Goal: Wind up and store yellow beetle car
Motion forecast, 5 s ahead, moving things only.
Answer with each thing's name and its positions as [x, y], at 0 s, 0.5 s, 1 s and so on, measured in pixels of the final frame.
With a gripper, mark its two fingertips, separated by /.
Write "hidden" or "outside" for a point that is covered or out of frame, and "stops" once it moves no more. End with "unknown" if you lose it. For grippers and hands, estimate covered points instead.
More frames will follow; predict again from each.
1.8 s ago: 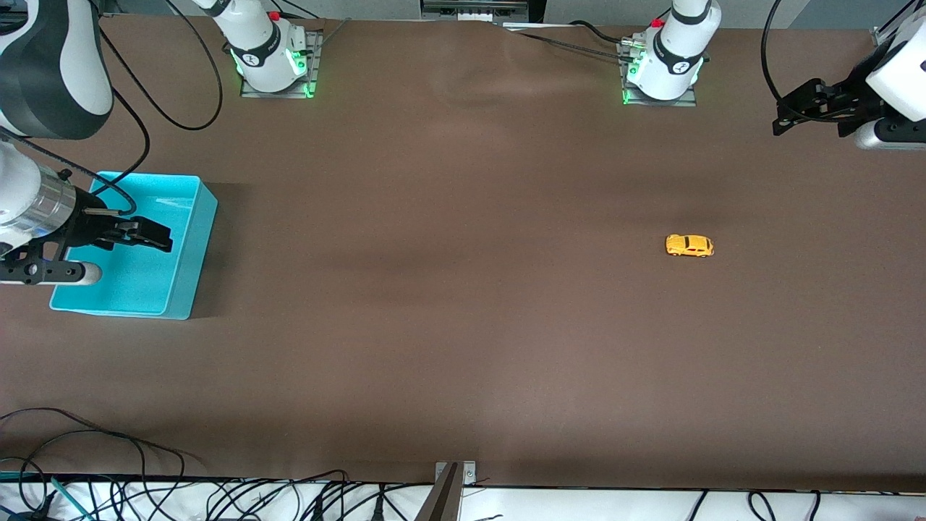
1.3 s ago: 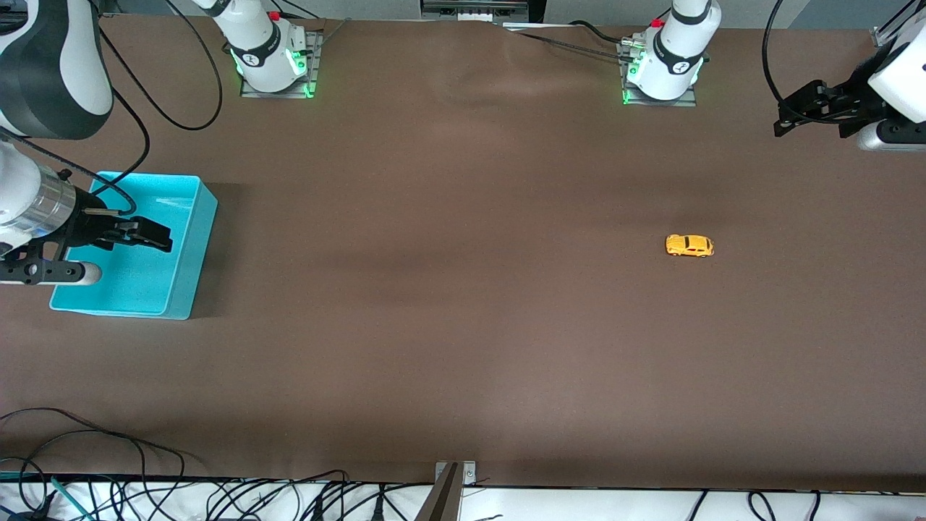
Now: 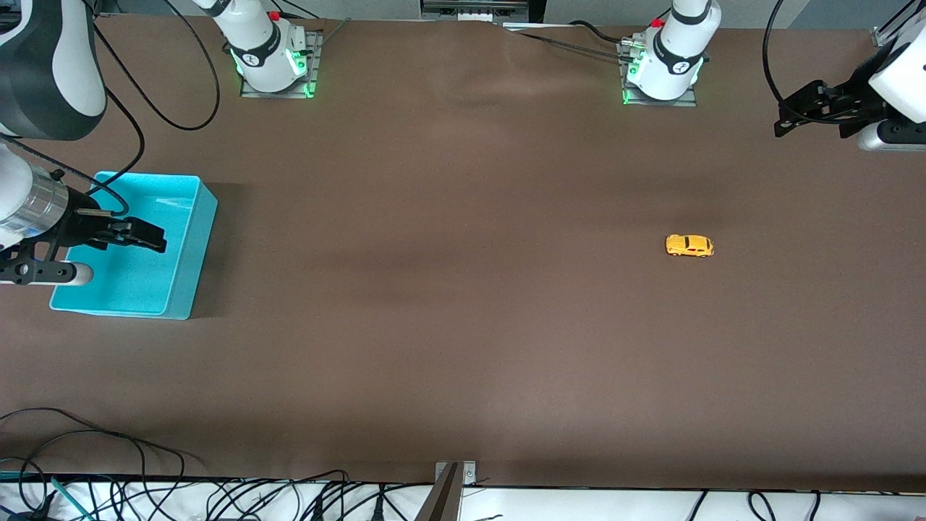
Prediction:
robot's left gripper: [779, 130]/[839, 132] [780, 130]/[839, 132] [780, 131]/[839, 133] [780, 173]/[835, 171] [769, 188]/[822, 185] [752, 210]/[802, 208] [725, 226]/[771, 225] [698, 224]/[739, 225] [690, 214]/[725, 235] [694, 213]/[711, 247] [702, 226]/[708, 261]

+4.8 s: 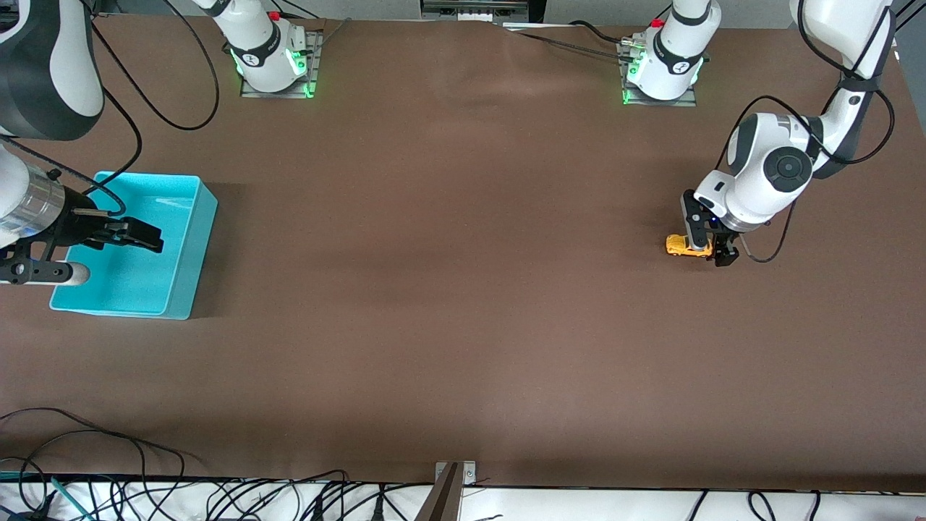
yellow beetle toy car: [689, 246] [689, 246] [689, 247] [692, 251] [700, 251] [713, 254] [723, 255] [733, 257] [743, 259] [753, 260] [665, 253]
robot's left gripper: [701, 222]/[710, 258] [697, 229]/[701, 264] [694, 236]/[697, 261] [695, 243]/[696, 259] [699, 243]/[700, 259] [724, 247]/[725, 263] [755, 253]/[756, 269] [755, 253]/[756, 269] [755, 253]/[756, 269] [759, 254]/[760, 270] [778, 256]/[779, 273]

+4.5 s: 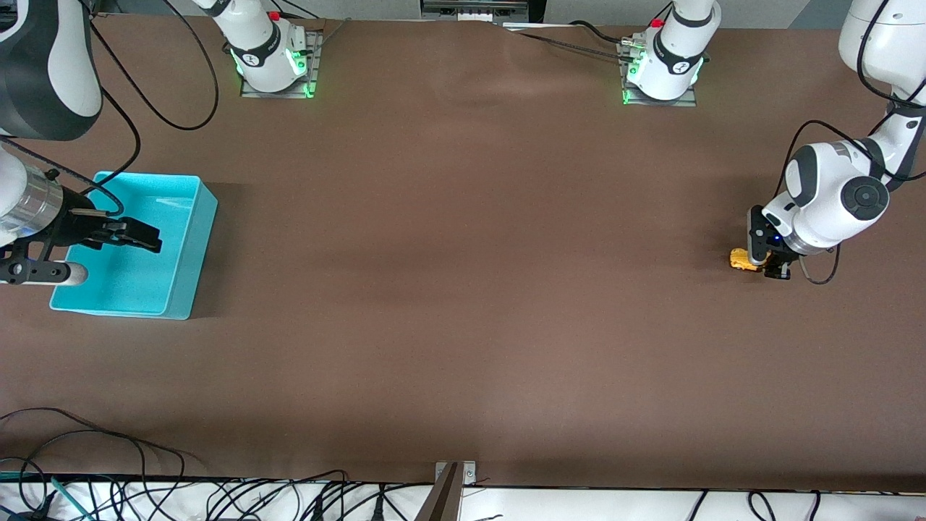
yellow beetle toy car: [754, 260] [659, 253] [564, 245] [469, 237] [373, 230] [273, 227] [240, 227] stops
robot's left gripper: [759, 254]/[760, 270] [778, 256]/[779, 273] [779, 250]/[781, 278] [780, 246]/[783, 281] [779, 247]/[783, 282] [797, 244]/[801, 281] [808, 239]/[811, 278] [827, 214]/[831, 256] [825, 166]/[857, 211] [812, 109]/[875, 132] [768, 112]/[833, 120]
robot's right gripper: [104, 244]/[157, 247] [105, 244]/[157, 247] [105, 244]/[158, 247] [105, 244]/[158, 247] [105, 244]/[158, 247] [112, 245]/[164, 247] [137, 256]/[188, 245] [157, 273]/[197, 241] [198, 275]/[216, 235] [221, 251]/[226, 213] [224, 242]/[229, 206]

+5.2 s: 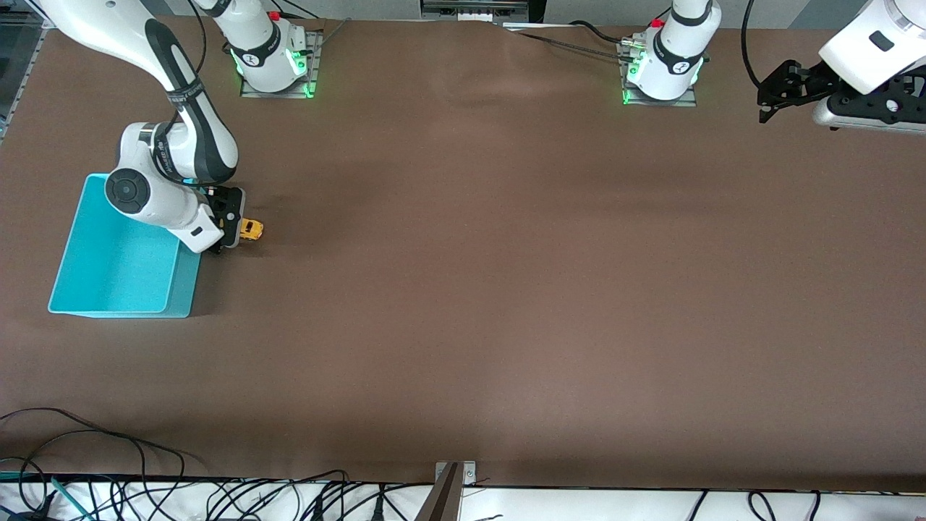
yellow beetle toy car: [240, 227] [240, 227] [240, 227] [221, 235] [175, 237] [148, 242] stops
robot's left gripper: [765, 116]/[830, 124] [772, 120]/[838, 127] [791, 129]/[856, 133] [785, 128]/[849, 133] stops
robot's right gripper: [225, 242]/[231, 206] [231, 240]/[237, 208] [234, 235]/[237, 218] [215, 242]/[220, 223] [157, 245]/[165, 226] [131, 249]/[138, 231] [141, 251]/[146, 234] [142, 249]/[148, 233] [140, 248]/[145, 231] [139, 255]/[149, 225] [113, 271]/[129, 235]

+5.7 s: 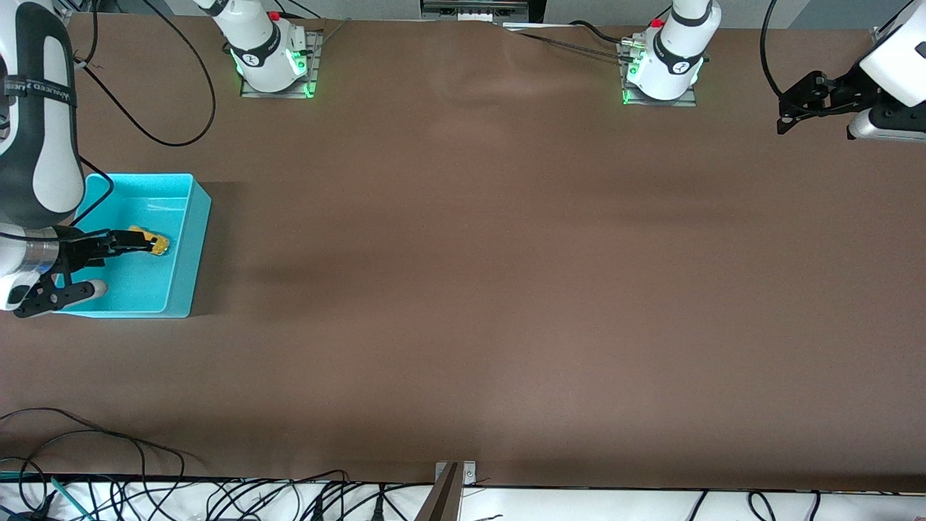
robot's right gripper: [107, 260]/[149, 247] [103, 262]/[149, 255] [106, 262]/[153, 257] [120, 258]/[167, 259] [134, 255]/[181, 255] [139, 239]/[187, 239] [143, 222]/[191, 221] [145, 234]/[193, 233] [141, 237]/[191, 236] stops

